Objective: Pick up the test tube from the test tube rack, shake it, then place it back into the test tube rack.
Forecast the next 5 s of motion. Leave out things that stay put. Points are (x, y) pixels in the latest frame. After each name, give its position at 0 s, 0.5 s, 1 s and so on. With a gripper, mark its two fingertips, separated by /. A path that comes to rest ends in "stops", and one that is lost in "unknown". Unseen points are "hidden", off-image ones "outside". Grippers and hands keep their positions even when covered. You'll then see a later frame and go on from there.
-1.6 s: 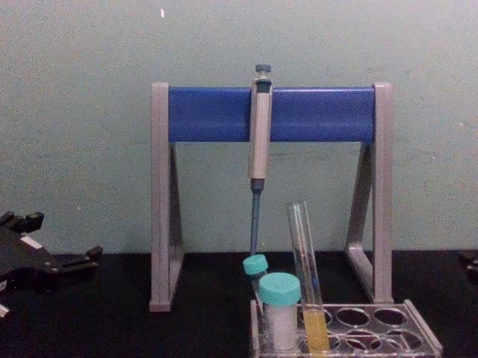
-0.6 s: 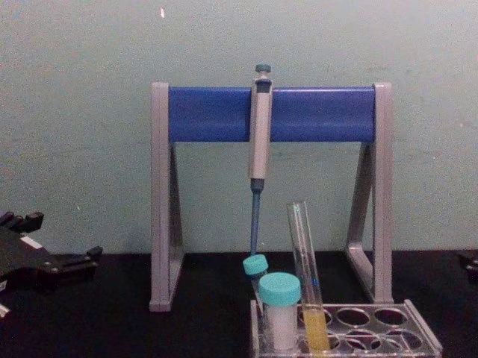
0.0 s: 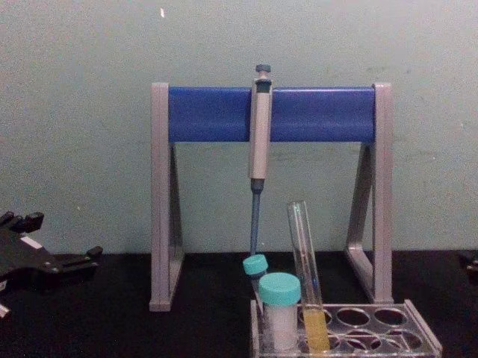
robot's right gripper: (465, 256)/outside (465, 256)/outside (465, 256)/outside (441, 262)/outside (390, 265)/(441, 236) (335, 264)/(382, 234) (290, 264)/(337, 235) (275, 264)/(323, 237) (274, 264)/(322, 238) (281, 259)/(314, 241) (294, 252)/(306, 246)

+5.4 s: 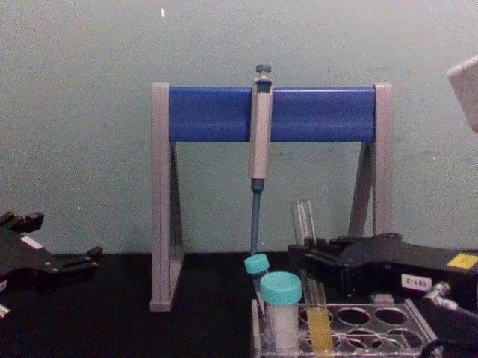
glass test tube with yellow liquid: (314, 289) (320, 284) (328, 270) (332, 231) (336, 195) (342, 173) (360, 175) (354, 199) (363, 194) (373, 189) (371, 185)
robot's right gripper: (295, 253)/(306, 247) (298, 242)/(310, 236) (317, 227)/(329, 222) (324, 178)/(336, 173) (330, 147)/(342, 143) (327, 130)/(339, 126) (360, 128)/(372, 123) (330, 150)/(342, 146) (329, 130)/(341, 127) (361, 136)/(372, 132) (333, 152)/(344, 148)

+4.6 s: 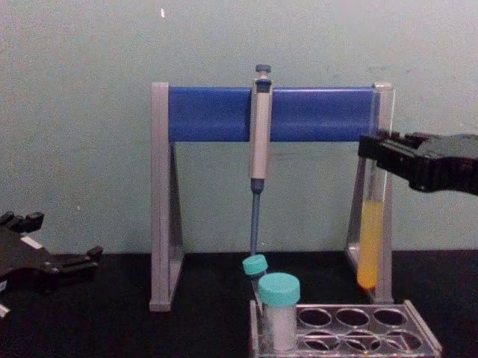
glass test tube with yellow liquid: (375, 188) (370, 184) (365, 179) (356, 178) (339, 182) (337, 181) (345, 176) (344, 188) (341, 206) (333, 228) (329, 247)
robot's right gripper: (365, 142)/(377, 137) (326, 147)/(337, 143) (336, 132)/(348, 129) (367, 142)/(379, 137) (332, 150)/(344, 146) (333, 132)/(345, 129) (338, 130)/(350, 127) (338, 133)/(350, 129) (330, 157)/(341, 153) (323, 177)/(334, 173) (318, 197)/(329, 192)

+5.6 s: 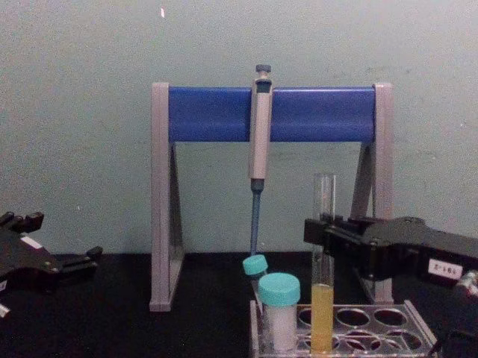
glass test tube with yellow liquid: (323, 270) (319, 287) (318, 292) stops
robot's right gripper: (310, 226)/(321, 221) (305, 248)/(316, 243) (305, 255)/(316, 250) (303, 257)/(317, 250) (289, 262)/(326, 244) (285, 265)/(332, 241) (291, 215)/(339, 193) (359, 142)/(415, 125) (416, 213)/outside (431, 281)/outside (433, 304)/outside

